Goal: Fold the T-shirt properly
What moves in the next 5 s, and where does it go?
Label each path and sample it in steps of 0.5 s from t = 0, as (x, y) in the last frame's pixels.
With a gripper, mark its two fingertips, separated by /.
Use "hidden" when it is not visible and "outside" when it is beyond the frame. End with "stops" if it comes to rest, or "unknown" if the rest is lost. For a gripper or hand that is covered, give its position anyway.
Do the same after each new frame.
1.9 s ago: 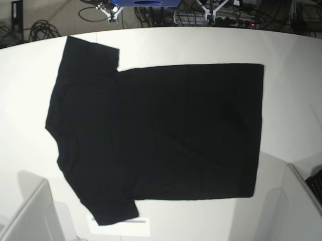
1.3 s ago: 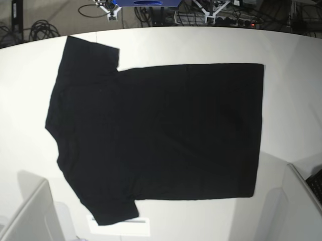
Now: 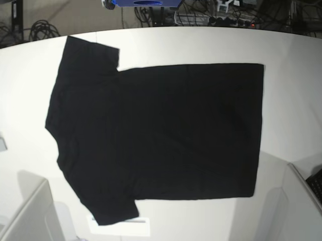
black T-shirt: (153, 131) (153, 131) (153, 131) (153, 131) (153, 131) (153, 131) (153, 131) (153, 131) (154, 128) (155, 117) (156, 120)
robot's left gripper: outside outside (231, 17)/(231, 17) (274, 43)/(274, 43) (274, 47)/(269, 47) (272, 52)/(262, 55) (269, 52)/(261, 58) (263, 68)/(256, 75) (255, 75)/(254, 76) (270, 64)/(269, 64) (264, 83)/(263, 84)
robot's right gripper: outside outside (50, 38)/(50, 38) (66, 84)/(54, 78) (58, 69)/(50, 61) (70, 72)/(61, 66) (66, 68)/(65, 68) (66, 68)/(65, 68) (64, 68)/(64, 67) (60, 56)/(60, 55) (59, 74)/(58, 74)

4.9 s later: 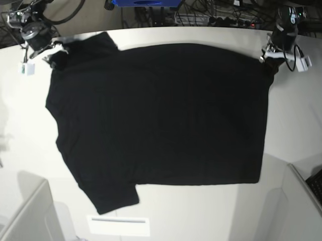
black T-shirt: (156, 117) (157, 131) (157, 135) (157, 140) stops
robot's left gripper: (268, 74)/(268, 75) (263, 99)/(263, 99) (265, 104)/(265, 104) (268, 111)/(268, 111) (271, 120)/(271, 120) (270, 121)/(270, 122) (275, 122)/(269, 135) (276, 87)/(271, 103) (268, 97)/(262, 112) (264, 101)/(264, 101) (266, 100)/(265, 101)
robot's right gripper: (58, 70)/(57, 70) (57, 99)/(57, 98) (62, 120)/(62, 119) (70, 134)/(70, 134) (70, 139)/(69, 139) (69, 144)/(69, 143) (68, 146)/(63, 141) (52, 110)/(44, 103) (50, 96)/(45, 87) (54, 107)/(51, 97) (52, 107)/(52, 105)

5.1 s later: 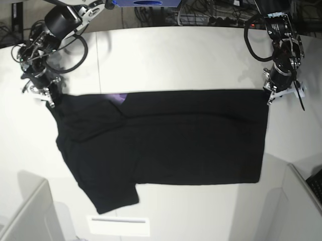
black T-shirt: (157, 142) (157, 121) (159, 103) (159, 96) stops
robot's left gripper: (267, 100)/(267, 101) (273, 86)/(272, 87) (272, 60)/(271, 61) (273, 53)/(272, 54) (273, 53)/(272, 54) (272, 48)/(272, 48) (277, 46)/(272, 53) (304, 39)/(296, 55) (303, 91)/(303, 91) (298, 98)/(298, 98) (302, 92)/(302, 93)
robot's right gripper: (52, 105)/(52, 105) (45, 89)/(44, 88) (51, 61)/(51, 61) (52, 51)/(51, 51) (51, 53)/(51, 52) (49, 56)/(48, 56) (51, 56)/(46, 49) (32, 58)/(26, 50) (69, 141)/(60, 135) (75, 166)/(64, 155) (87, 162)/(74, 155)

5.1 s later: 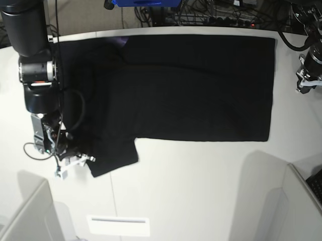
black T-shirt: (159, 93) (159, 93) (159, 93) (159, 93) (159, 93) (159, 93) (159, 93) (159, 93) (159, 93) (159, 91) (159, 82)
robot's left gripper: (302, 92)/(301, 93) (302, 94)/(302, 94) (305, 106)/(298, 120) (279, 132)/(267, 143) (276, 136)/(263, 146) (272, 138)/(257, 147) (259, 142)/(258, 143) (258, 138)/(257, 139) (264, 145)/(263, 146) (259, 142)/(259, 142) (268, 118)/(267, 118)
robot's right gripper: (87, 160)/(76, 155) (84, 157)/(82, 157) (87, 158)/(86, 158) (88, 159)/(87, 159) (86, 159)/(86, 159) (87, 159)/(86, 159) (87, 159)/(86, 159) (86, 160)/(86, 159) (79, 160)/(78, 160) (73, 158)/(73, 158) (64, 138)/(63, 138)

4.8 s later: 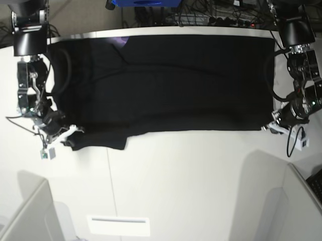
black T-shirt: (159, 86) (159, 77) (160, 71) (160, 68) (160, 66) (163, 65) (163, 64) (162, 69) (162, 78) (162, 84) (162, 85)
robot's left gripper: (273, 132)/(272, 132) (270, 106)/(269, 106) (271, 98)/(271, 98) (270, 85)/(269, 85) (269, 74)/(268, 75) (276, 76)/(275, 77) (282, 72)/(270, 75) (283, 76)/(282, 76) (261, 75)/(261, 75) (264, 87)/(263, 87) (293, 94)/(292, 95)
robot's right gripper: (71, 149)/(70, 149) (55, 123)/(55, 123) (56, 98)/(56, 98) (50, 81)/(49, 80) (59, 67)/(58, 67) (58, 67)/(58, 67) (62, 62)/(59, 62) (62, 72)/(62, 72) (68, 73)/(68, 73) (64, 94)/(64, 94) (62, 107)/(62, 107)

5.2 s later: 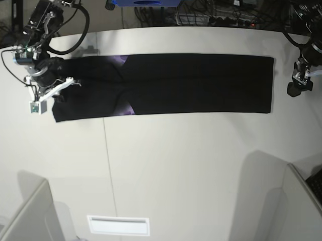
black T-shirt: (162, 85) (162, 85) (162, 85) (162, 84) (163, 86) (149, 86) (142, 86) (139, 86) stops
robot's left gripper: (298, 77)/(292, 96) (279, 77)/(263, 91) (268, 82)/(251, 89) (263, 82)/(262, 82) (249, 91)/(248, 92) (197, 89)/(196, 89) (176, 88)/(174, 88) (161, 90)/(160, 91) stops
robot's right gripper: (62, 104)/(62, 104) (77, 103)/(77, 103) (78, 103)/(78, 103) (78, 103)/(78, 103) (84, 104)/(84, 104) stops

